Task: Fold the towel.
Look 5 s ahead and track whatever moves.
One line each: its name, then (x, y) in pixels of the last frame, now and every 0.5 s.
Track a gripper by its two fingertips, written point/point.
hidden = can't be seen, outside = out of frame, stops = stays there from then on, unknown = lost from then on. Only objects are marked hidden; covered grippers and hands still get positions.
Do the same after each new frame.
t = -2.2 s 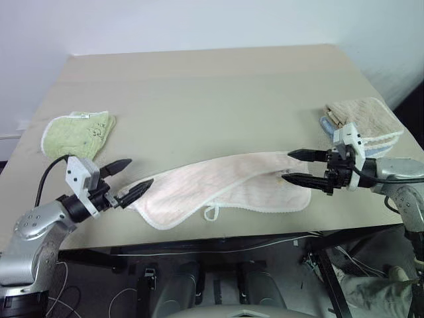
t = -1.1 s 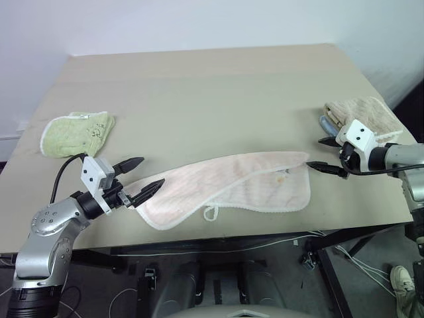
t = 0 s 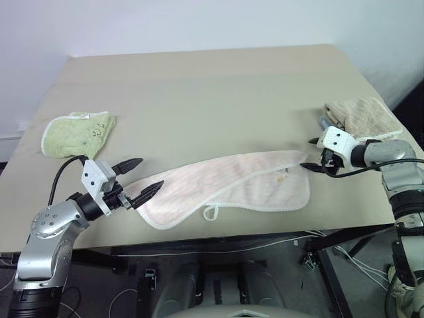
pink towel: (217, 186) (217, 186) (217, 186) (220, 181) (227, 164) (227, 145) (223, 144) (224, 146) (224, 146) (215, 114) (207, 83)
left gripper: (143, 159)/(164, 181) (143, 159)/(164, 181) (144, 159)/(164, 181) (142, 152)/(164, 174) (156, 152)/(175, 177) (183, 172)/(199, 198) (191, 187)/(202, 215) (195, 195)/(200, 216) (193, 199)/(195, 205) (151, 124)/(153, 127) (113, 50)/(115, 52)
right gripper: (308, 142)/(299, 164) (305, 141)/(297, 164) (300, 143)/(295, 159) (294, 131)/(293, 137) (295, 93)/(292, 99) (296, 68)/(293, 74) (294, 66)/(291, 72) (296, 71)/(293, 77) (300, 71)/(297, 77) (309, 57)/(307, 62) (317, 47)/(314, 51)

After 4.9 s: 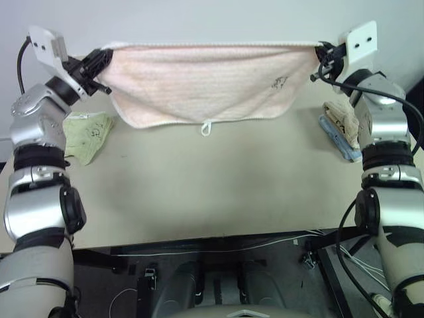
pink towel: (207, 82) (208, 100) (214, 164) (220, 189) (216, 186) (214, 180) stops
left gripper: (110, 49)/(113, 51) (123, 73)/(126, 75) (133, 168)/(135, 171) (128, 194)/(130, 197) (128, 180)/(130, 183) (127, 159)/(131, 163) (127, 155)/(135, 163) (117, 139)/(134, 153) (160, 128)/(173, 149) (180, 140)/(192, 162) (184, 143)/(196, 165)
right gripper: (318, 44)/(315, 48) (313, 78)/(310, 83) (315, 169)/(312, 175) (332, 212)/(329, 218) (324, 191)/(321, 197) (310, 166)/(306, 172) (296, 157)/(290, 166) (310, 156)/(300, 169) (328, 184)/(322, 176) (314, 199)/(309, 186) (307, 194)/(301, 181)

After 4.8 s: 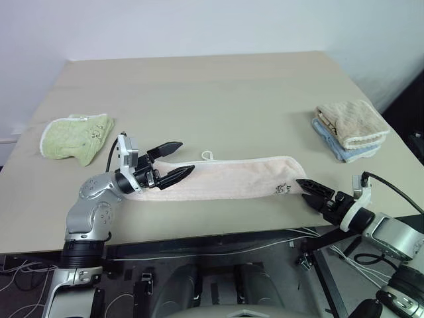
pink towel: (209, 179) (223, 181) (237, 182) (243, 183) (229, 183) (220, 184) (219, 184) (217, 184) (216, 184) stops
left gripper: (183, 143)/(195, 166) (186, 142)/(198, 165) (188, 141)/(202, 165) (190, 144)/(203, 168) (187, 149)/(200, 173) (184, 154)/(197, 179) (177, 142)/(191, 165) (226, 133)/(228, 134) (258, 168)/(260, 171) (235, 151)/(243, 159) (212, 135)/(226, 148)
right gripper: (301, 194)/(295, 180) (314, 193)/(309, 183) (327, 191)/(323, 186) (321, 189)/(318, 187) (279, 186)/(276, 186) (252, 189)/(250, 191) (262, 162)/(250, 181) (271, 146)/(268, 150) (266, 152)/(264, 155) (260, 149)/(253, 156) (254, 146)/(243, 156)

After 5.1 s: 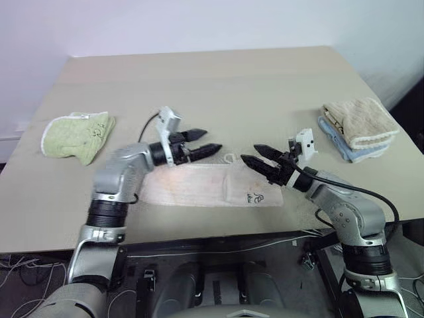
pink towel: (213, 184) (213, 183) (215, 183) (217, 183) (219, 183) (221, 185) (222, 185) (209, 182) (213, 180) (228, 181) (237, 182)
left gripper: (207, 131)/(223, 146) (175, 147)/(190, 151) (157, 172)/(171, 166) (139, 197)/(152, 181) (145, 194)/(155, 176) (153, 196)/(164, 178) (167, 193)/(173, 184) (155, 186)/(158, 182) (176, 179)/(179, 178) (219, 177)/(221, 178) (249, 179)/(253, 183)
right gripper: (253, 146)/(240, 156) (242, 145)/(226, 162) (230, 150)/(216, 170) (218, 155)/(205, 178) (222, 156)/(209, 177) (224, 155)/(210, 175) (227, 154)/(212, 175) (229, 153)/(214, 174) (246, 144)/(229, 161) (272, 132)/(254, 143) (290, 126)/(270, 132)

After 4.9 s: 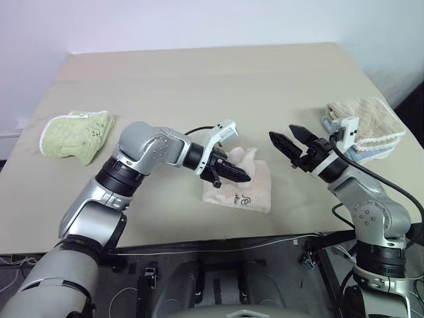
pink towel: (237, 182) (238, 184) (240, 184) (242, 184) (240, 185) (239, 186) (239, 185) (240, 185) (242, 185) (250, 186) (259, 187)
left gripper: (248, 178)/(251, 180) (250, 185)/(258, 197) (251, 150)/(266, 166) (227, 145)/(231, 150) (227, 177)/(229, 179) (229, 177)/(231, 179) (212, 153)/(216, 157) (200, 155)/(207, 153) (206, 176)/(217, 171) (225, 186)/(238, 182) (242, 187)/(248, 186)
right gripper: (289, 125)/(269, 132) (293, 128)/(272, 133) (291, 127)/(271, 132) (258, 142)/(252, 145) (245, 167)/(243, 169) (243, 164)/(236, 172) (260, 146)/(246, 159) (274, 143)/(259, 158) (277, 153)/(263, 171) (280, 160)/(264, 179) (282, 157)/(265, 175)

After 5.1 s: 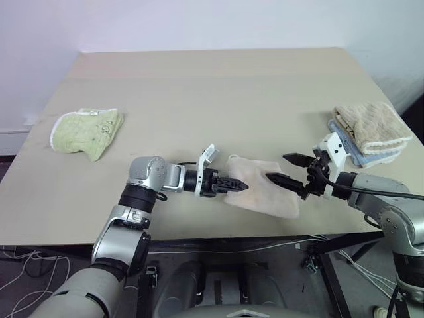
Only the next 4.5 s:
pink towel: (261, 187) (258, 183) (198, 99) (85, 72) (74, 77) (63, 81) (58, 108) (55, 120) (66, 125) (64, 126)
left gripper: (245, 187)/(249, 187) (239, 180)/(243, 180) (187, 95)/(191, 93) (79, 65)/(81, 60) (68, 71)/(70, 67) (57, 78)/(58, 73) (50, 107)/(52, 103) (49, 128)/(50, 123) (66, 140)/(68, 129) (64, 141)/(66, 123)
right gripper: (282, 156)/(265, 174) (283, 152)/(265, 170) (274, 148)/(258, 164) (260, 148)/(246, 165) (258, 149)/(244, 166) (255, 149)/(242, 167) (255, 152)/(243, 170) stops

